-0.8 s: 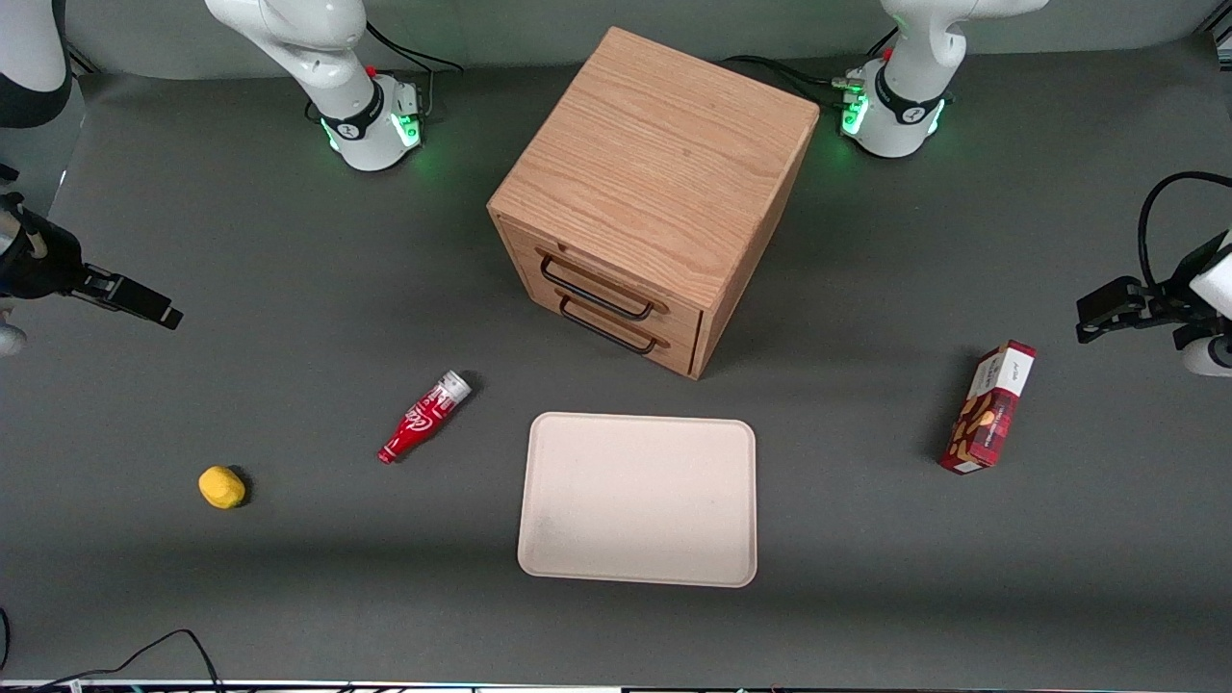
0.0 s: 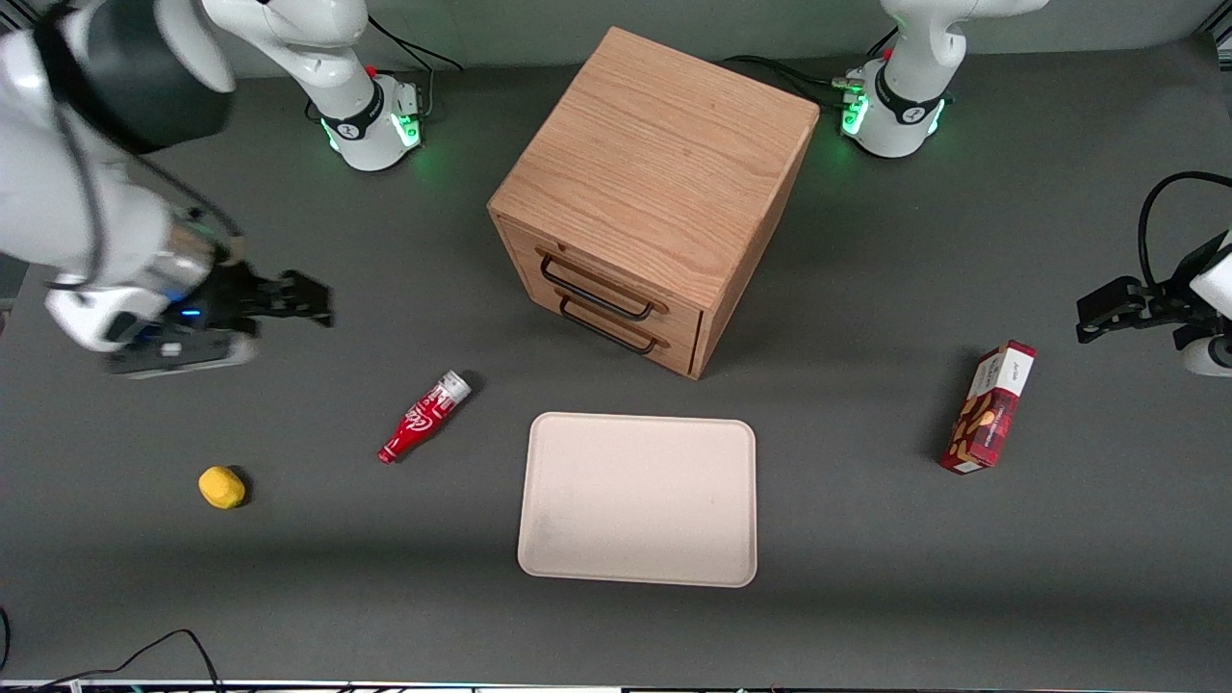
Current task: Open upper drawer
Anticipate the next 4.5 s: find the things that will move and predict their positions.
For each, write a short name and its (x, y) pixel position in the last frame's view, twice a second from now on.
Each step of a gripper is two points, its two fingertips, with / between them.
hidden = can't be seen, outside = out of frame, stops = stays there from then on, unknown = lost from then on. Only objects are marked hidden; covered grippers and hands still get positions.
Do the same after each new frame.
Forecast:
wooden upper drawer with black handle: (637, 218) (637, 218) (637, 218) (637, 218) (631, 228) (593, 290) (569, 330) (562, 342) stops
left gripper: (329, 321)/(327, 293) (433, 309)/(432, 282) (536, 296)/(537, 272) (599, 295)/(596, 276) (597, 311)/(588, 302) (547, 380)/(537, 372) (509, 416)/(500, 406) (499, 426)/(494, 410) (461, 427)/(456, 404) (375, 418)/(366, 389)

